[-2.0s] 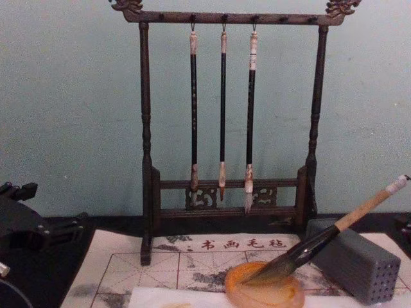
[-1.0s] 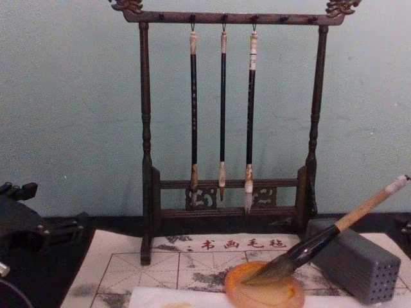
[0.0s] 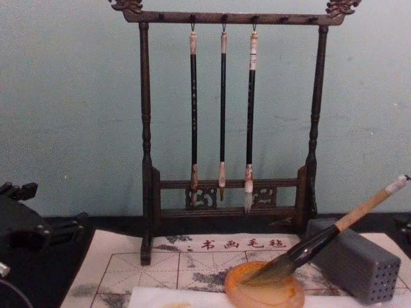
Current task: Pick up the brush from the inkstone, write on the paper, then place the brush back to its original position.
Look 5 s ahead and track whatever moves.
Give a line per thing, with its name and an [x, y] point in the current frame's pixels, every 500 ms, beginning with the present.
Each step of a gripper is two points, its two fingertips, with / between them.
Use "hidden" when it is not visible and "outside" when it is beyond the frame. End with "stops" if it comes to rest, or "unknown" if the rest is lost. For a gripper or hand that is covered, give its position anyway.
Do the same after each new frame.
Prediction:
robot's right gripper: [405, 214]/outside [405, 214]/outside [403, 217]/outside [392, 212]/outside [379, 196]/outside [362, 188]/[397, 222] [353, 183]/[384, 219] [349, 182]/[379, 220] [350, 181]/[379, 221] [350, 181]/[379, 221] [354, 188]/[373, 214]

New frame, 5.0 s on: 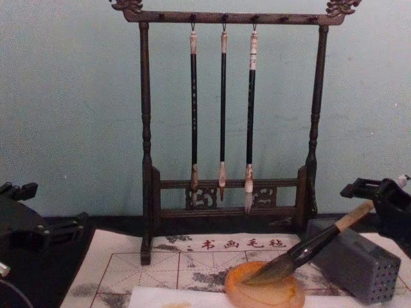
large calligraphy brush with wooden handle: [322, 235] [322, 234] [322, 234] [322, 211] [326, 189] [325, 179] [310, 189] [294, 200] [283, 207] [272, 214] [266, 222]
robot's right gripper: [354, 188]/[373, 214] [362, 197]/[368, 206] [363, 197]/[368, 205] [362, 178]/[368, 186] [358, 142]/[364, 147] [346, 132]/[354, 134] [331, 138]/[339, 137] [300, 161]/[309, 159] [286, 162]/[295, 159] [280, 170]/[289, 166] [279, 177]/[288, 173]

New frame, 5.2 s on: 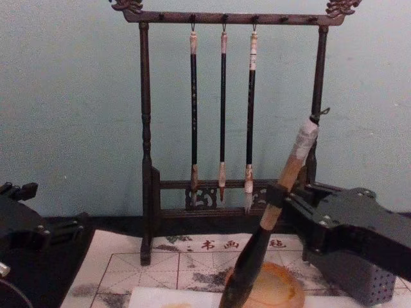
large calligraphy brush with wooden handle: [266, 225] [266, 236] [268, 243] [278, 239] [287, 235] [306, 191] [323, 175] [326, 196] [324, 218] [322, 227] [319, 232]
robot's right gripper: [278, 180]/[287, 176] [276, 187]/[285, 183] [279, 196]/[288, 191] [288, 198]/[296, 192] [296, 197]/[304, 190] [318, 146]/[326, 142] [343, 125]/[352, 127] [354, 154]/[362, 158] [360, 180]/[367, 187] [362, 190]/[368, 197] [358, 196]/[363, 204]

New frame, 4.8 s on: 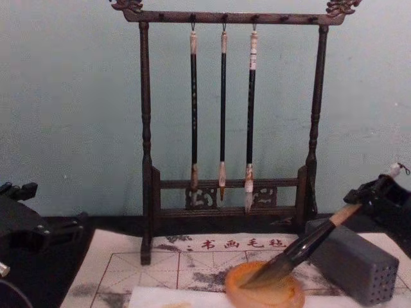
robot's right gripper: [359, 194]/[365, 202] [357, 199]/[363, 206] [356, 197]/[363, 206] [348, 188]/[368, 215] [344, 182]/[374, 221] [352, 182]/[382, 221] [375, 183]/outside [362, 224]/[408, 221] [360, 265]/[407, 242] [360, 270]/[407, 247] [360, 268]/[407, 245]

